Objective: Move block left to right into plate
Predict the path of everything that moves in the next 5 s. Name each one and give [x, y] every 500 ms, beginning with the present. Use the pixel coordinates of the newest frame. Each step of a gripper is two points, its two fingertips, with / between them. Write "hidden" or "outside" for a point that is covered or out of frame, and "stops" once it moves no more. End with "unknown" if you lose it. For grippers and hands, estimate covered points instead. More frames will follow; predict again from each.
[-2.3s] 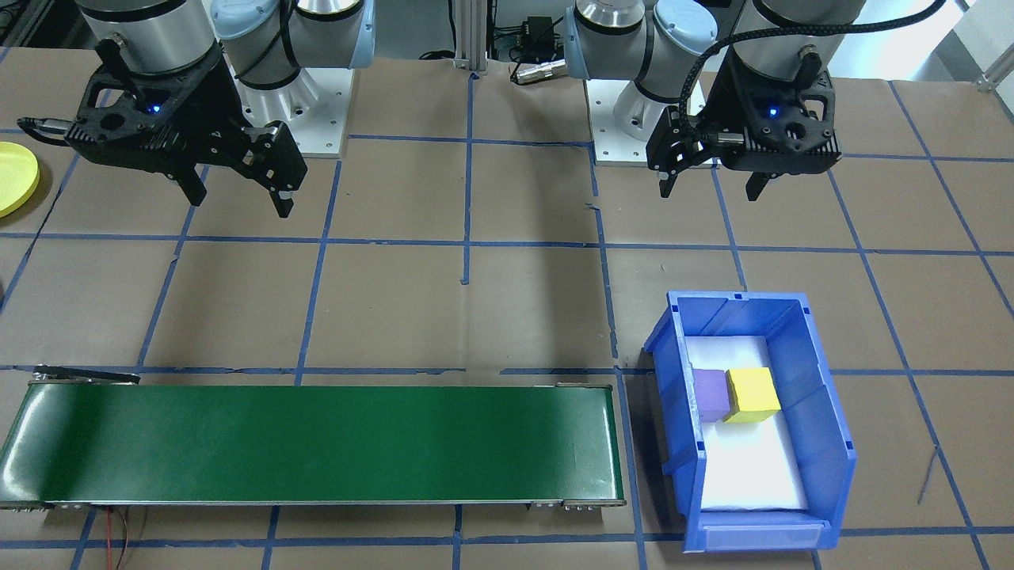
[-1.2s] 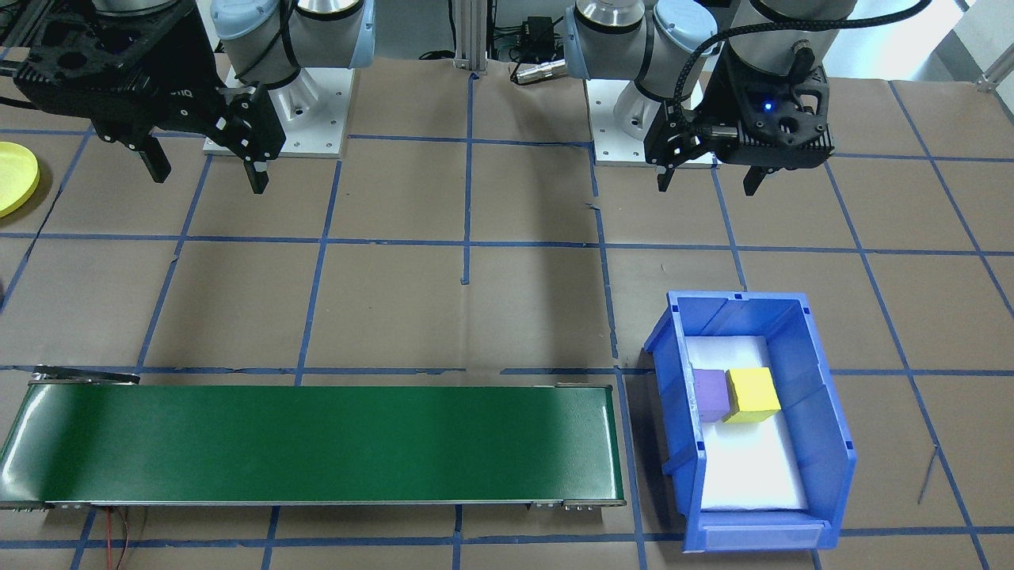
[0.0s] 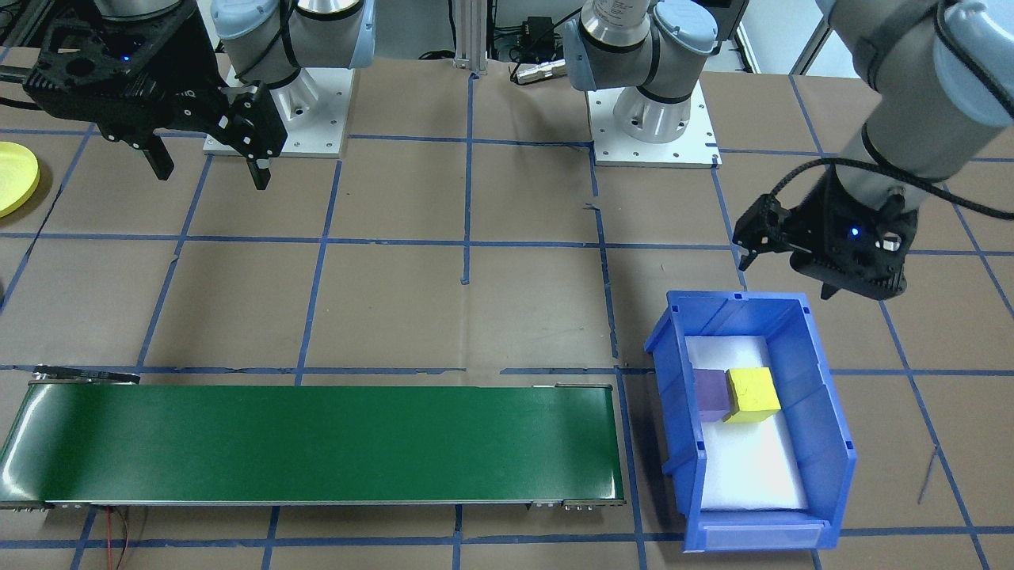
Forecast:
yellow block: [753, 394] [753, 394] [753, 394] [753, 394] [753, 394] [757, 393] [768, 388] [758, 385] [703, 385] [648, 385] [620, 399]
right gripper: [741, 269]/[824, 299] [764, 321]/[831, 370] [756, 353]/[810, 401] [748, 374]/[791, 420] [741, 379]/[776, 421] [742, 378]/[774, 416] [757, 368]/[793, 403] [747, 363]/[788, 392] [685, 368]/[733, 386] [624, 374]/[678, 380] [596, 390]/[649, 395]

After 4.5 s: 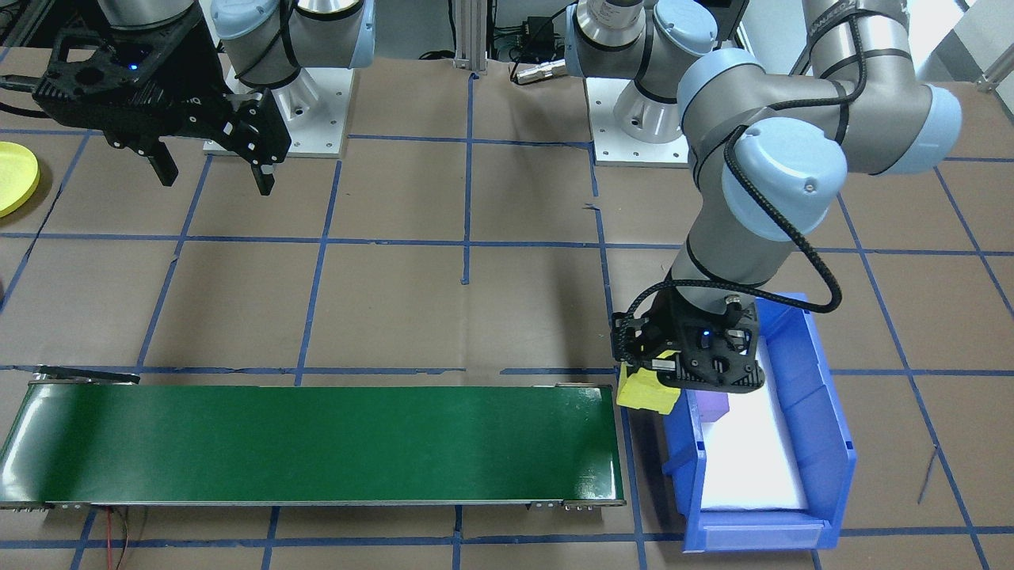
yellow block: [648, 385] [620, 399] [592, 413] [565, 426] [542, 427] [519, 427] [496, 427] [471, 427] [447, 427] [422, 428] [397, 429]
right gripper: [624, 374]/[678, 380] [596, 390]/[650, 395] [567, 405]/[621, 411] [547, 417]/[602, 423] [601, 396]/[661, 413] [655, 374]/[720, 403] [703, 355]/[767, 395] [720, 352]/[764, 397] [708, 377]/[744, 420] [706, 381]/[737, 423] [705, 381]/[732, 423]

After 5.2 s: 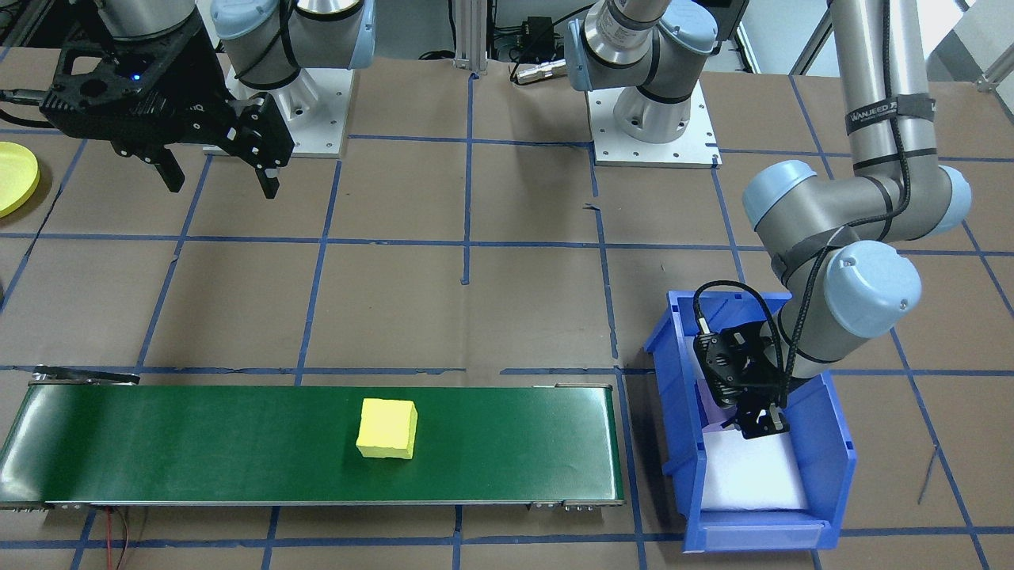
yellow block: [387, 429] [361, 429] [335, 429] [309, 429] [284, 429] [260, 429] [233, 429] [206, 429] [182, 429] [160, 428] [137, 428]
purple block: [713, 397] [718, 387] [695, 380] [610, 390] [571, 410] [561, 429] [534, 428] [507, 428] [482, 427] [457, 427] [432, 427]
left gripper: [176, 192]/[271, 198] [84, 205]/[143, 217] [16, 215]/[48, 231] outside [3, 275]/[17, 288] [4, 349]/[12, 366] [61, 365]/[72, 387] [119, 381]/[132, 408] [138, 392]/[152, 419] [145, 401]/[159, 427] [151, 410]/[165, 434]
right gripper: [705, 382]/[730, 423] [702, 371]/[742, 399] [672, 365]/[723, 381] [586, 379]/[639, 387] [544, 400]/[600, 408] [540, 413]/[597, 421] [599, 346]/[668, 349] [659, 280]/[738, 278] [665, 247]/[748, 246] [653, 226]/[737, 227] [642, 204]/[726, 209]

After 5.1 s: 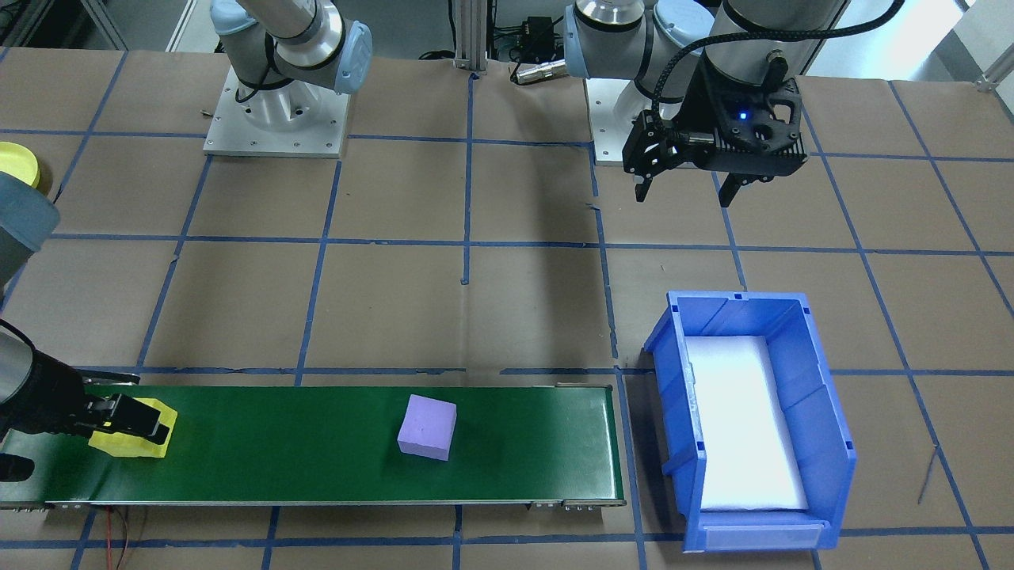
yellow block: [133, 427] [68, 404] [21, 386] hidden hidden hidden hidden hidden hidden hidden hidden
purple block: [428, 427] [401, 427] [375, 428] [350, 429] [324, 429] [299, 428] [274, 428] [249, 427] [223, 427] [197, 427] [172, 427]
left gripper: [152, 412]/[166, 435] [82, 385]/[92, 410] [30, 366]/[36, 391] outside outside outside outside outside outside [89, 329]/[98, 359] [106, 357]/[118, 386]

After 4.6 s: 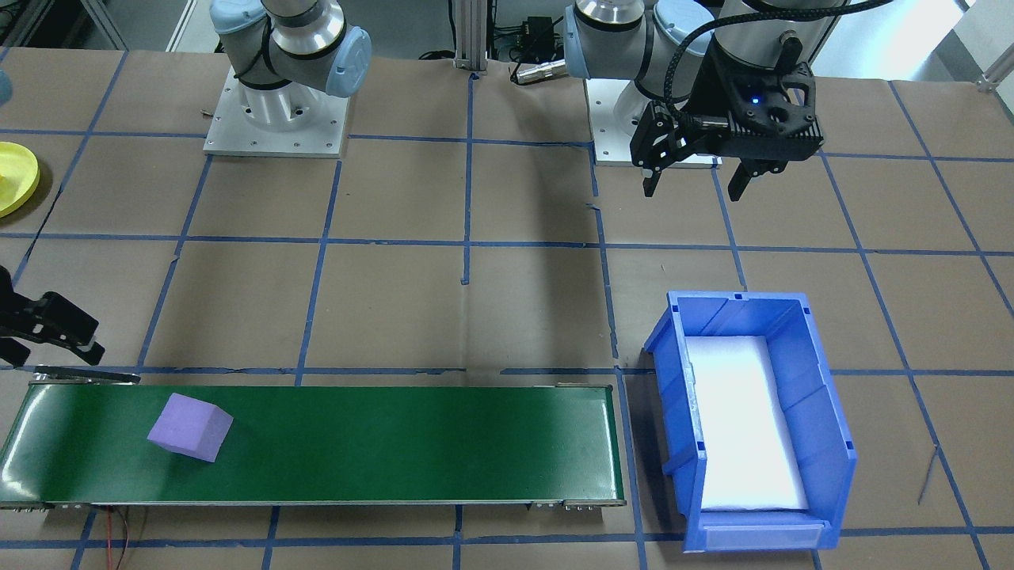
purple block: [190, 427] [166, 427] [143, 429] [127, 434] hidden hidden hidden hidden hidden hidden hidden
left gripper: [89, 329]/[98, 359] [112, 368]/[126, 397] [135, 400]/[150, 427] [154, 415]/[166, 435] outside outside outside outside outside outside outside

